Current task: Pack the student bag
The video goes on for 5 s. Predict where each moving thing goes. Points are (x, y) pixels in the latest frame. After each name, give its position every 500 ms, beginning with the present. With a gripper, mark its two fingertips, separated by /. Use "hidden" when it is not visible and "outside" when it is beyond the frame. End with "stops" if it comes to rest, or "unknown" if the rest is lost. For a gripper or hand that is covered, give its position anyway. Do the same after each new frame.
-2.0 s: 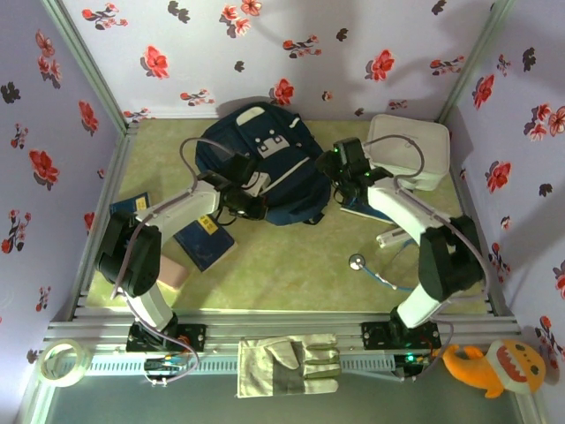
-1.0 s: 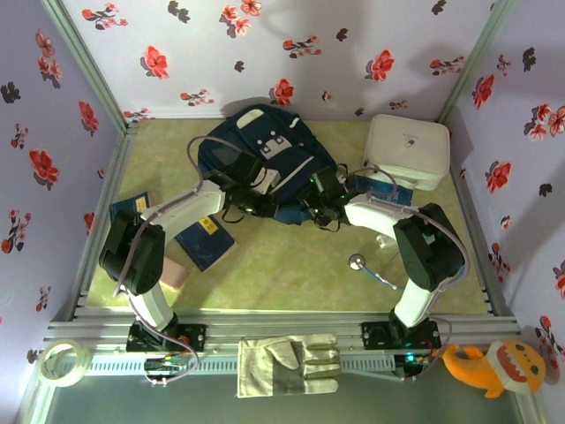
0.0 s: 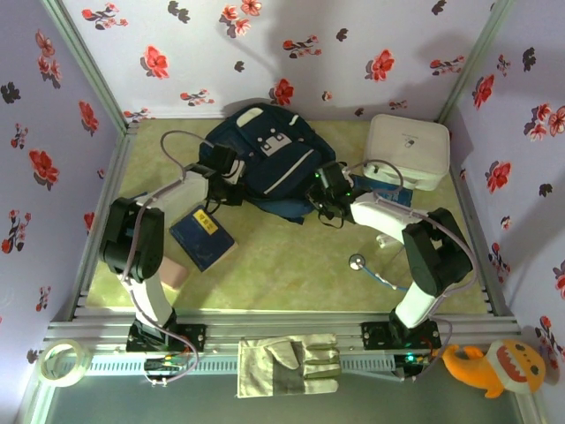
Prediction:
navy backpack: (267, 162) (278, 160) stops
dark blue book with yellow label: (203, 238) (203, 238) (203, 238) (203, 238) (203, 238) (205, 238) (220, 235) (230, 233) (230, 233) (232, 232) (238, 224)
robot's left gripper: (237, 198)/(237, 198) (236, 182)/(236, 182) (220, 176)/(240, 176) (176, 218)/(204, 206) (157, 233)/(181, 213) (160, 232)/(184, 212) (172, 233)/(194, 214) (199, 236)/(219, 223) (209, 241)/(222, 233) (211, 239)/(222, 233) (218, 226)/(225, 221)
robot's right gripper: (312, 195)/(317, 200) (295, 207)/(300, 214) (294, 199)/(313, 214) (243, 195)/(266, 196) (215, 224)/(231, 217) (217, 229)/(230, 223) (243, 231)/(255, 226) (245, 220)/(255, 219) stops

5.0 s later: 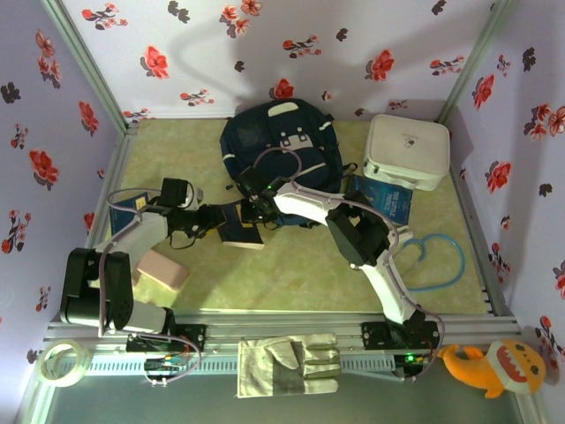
dark blue book with yellow label: (238, 224) (236, 223) (222, 205) (237, 145) (238, 124) (244, 127) (256, 144) (306, 160) (357, 177) (356, 181) (354, 183)
robot's left gripper: (218, 226)/(225, 220) (225, 225)/(228, 222) (214, 207)/(216, 205) (230, 150)/(231, 148) (233, 130)/(234, 128) (236, 131)/(236, 129) (235, 154)/(238, 143) (242, 175)/(268, 170) (282, 179)/(299, 191) (291, 183)/(301, 194) (295, 182)/(295, 182)
robot's right gripper: (247, 220)/(254, 219) (246, 219)/(254, 219) (243, 207)/(264, 207) (270, 164)/(287, 178) (265, 143)/(269, 166) (255, 140)/(255, 153) (262, 155)/(262, 158) (324, 168)/(326, 169) (354, 187)/(356, 189) (353, 192)/(355, 194) (357, 195)/(359, 197)

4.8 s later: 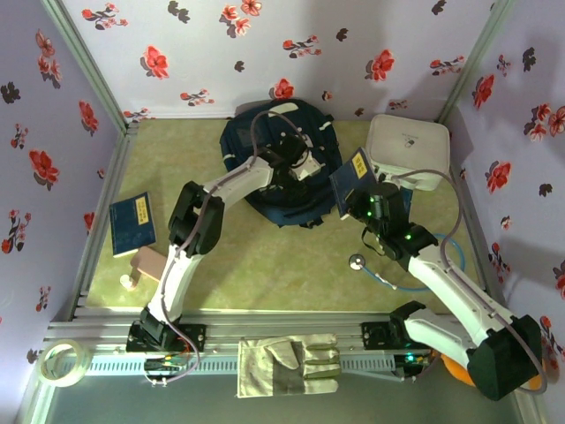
navy backpack: (282, 161) (281, 165) (281, 168) (280, 170) (280, 172) (278, 171) (268, 170) (253, 173) (239, 176) stops
dark blue book with yellow label: (355, 183) (352, 183) (335, 188) (306, 181) (288, 166) hidden hidden hidden hidden hidden hidden
The Little Prince book: (377, 200) (377, 200) (377, 200) (377, 200) (377, 200) (376, 200) (376, 200) (376, 200) (376, 200) (376, 200) (356, 210)
robot's left gripper: (295, 187)/(298, 191) (288, 160)/(288, 160) (287, 149)/(287, 149) (280, 148)/(280, 148) (279, 149)/(279, 149) (274, 144)/(274, 144) (265, 143)/(265, 143) (236, 171)/(246, 173) (215, 169)/(245, 173) stops
robot's right gripper: (353, 195)/(355, 196) (368, 196)/(371, 198) (337, 197)/(340, 199) (307, 181)/(309, 183) (289, 170)/(291, 171) (275, 158)/(277, 161) (282, 165)/(289, 178) (331, 171)/(348, 187) (340, 179)/(362, 190) (332, 178)/(352, 187) (314, 196)/(334, 203)

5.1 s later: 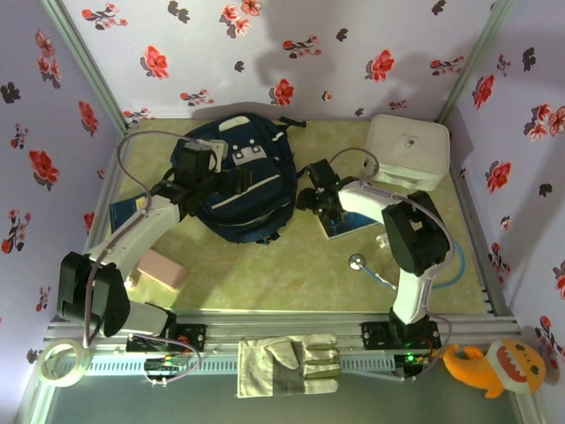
The Little Prince book: (351, 212) (342, 217) (336, 219) (336, 219) (336, 219) (336, 219) (336, 218) (342, 210) (331, 188) (305, 178) (299, 175)
robot's left gripper: (215, 172)/(245, 174) (246, 168)/(273, 172) (298, 189)/(320, 198) (314, 202)/(328, 209) (314, 209)/(324, 216) (314, 210)/(323, 216) (314, 209)/(322, 214) (307, 187)/(323, 194) (270, 166)/(293, 166) (280, 170)/(298, 167) (279, 166)/(286, 164)
robot's right gripper: (303, 206)/(323, 212) (318, 197)/(336, 206) (346, 220)/(361, 233) (347, 224)/(358, 234) (347, 225)/(356, 234) (347, 219)/(355, 227) (351, 222)/(352, 224) (353, 212)/(353, 212) (347, 190)/(347, 191) (320, 178)/(320, 178) (319, 177)/(319, 177)

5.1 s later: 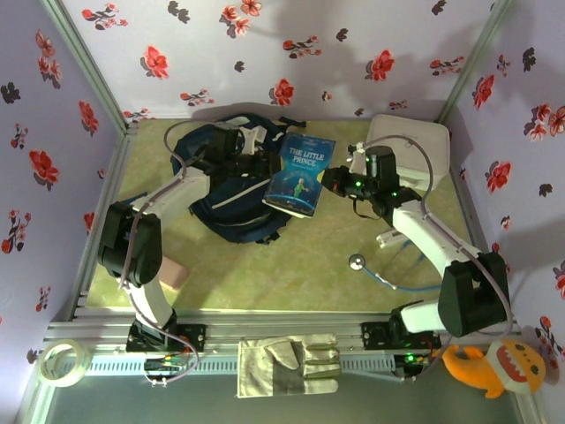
The Little Prince book: (299, 175) (297, 174) (295, 173) (273, 160) (250, 133) (245, 118) (245, 121) (266, 138) (316, 150) (331, 160) (338, 165)
robot's left gripper: (279, 166)/(285, 165) (280, 166)/(283, 166) (283, 169)/(285, 168) (264, 161)/(265, 160) (238, 127)/(239, 125) (235, 125)/(236, 123) (235, 125)/(235, 124) (225, 143)/(234, 129) (227, 171)/(255, 172) (248, 188)/(266, 203) (246, 193)/(260, 208)
robot's right gripper: (319, 178)/(320, 178) (320, 180)/(320, 180) (315, 178)/(316, 178) (309, 169)/(322, 179) (284, 159)/(291, 178) (268, 138)/(268, 158) (259, 140)/(258, 150) (278, 150)/(278, 152) (324, 164)/(325, 166) (339, 177)/(341, 179) (343, 179)/(345, 181)

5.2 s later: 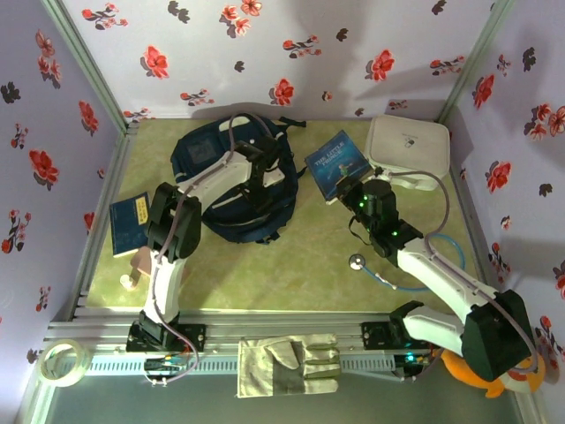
navy backpack: (237, 177) (235, 174) (241, 176) (247, 180) (249, 180) (249, 180) (252, 182) (255, 185) (256, 185) (258, 184) (267, 180)
The Little Prince book: (339, 166) (343, 169) (334, 179) (292, 183) (264, 177) hidden hidden hidden hidden hidden hidden
robot's left gripper: (246, 191)/(258, 205) (254, 193)/(256, 195) (253, 163)/(253, 163) (253, 150)/(253, 150) (254, 151)/(254, 151) (256, 152)/(256, 152) (255, 152)/(255, 152) (259, 156)/(259, 156) (224, 175)/(250, 175) (201, 191)/(225, 181) (231, 179)/(253, 172)
robot's right gripper: (344, 180)/(345, 182) (347, 183)/(348, 185) (341, 193)/(342, 195) (300, 201)/(302, 202) (275, 182)/(276, 184) (260, 171)/(261, 173) (254, 167)/(259, 177) (299, 176)/(304, 190) (343, 171)/(357, 190) (320, 177)/(340, 191) (321, 177)/(341, 192)

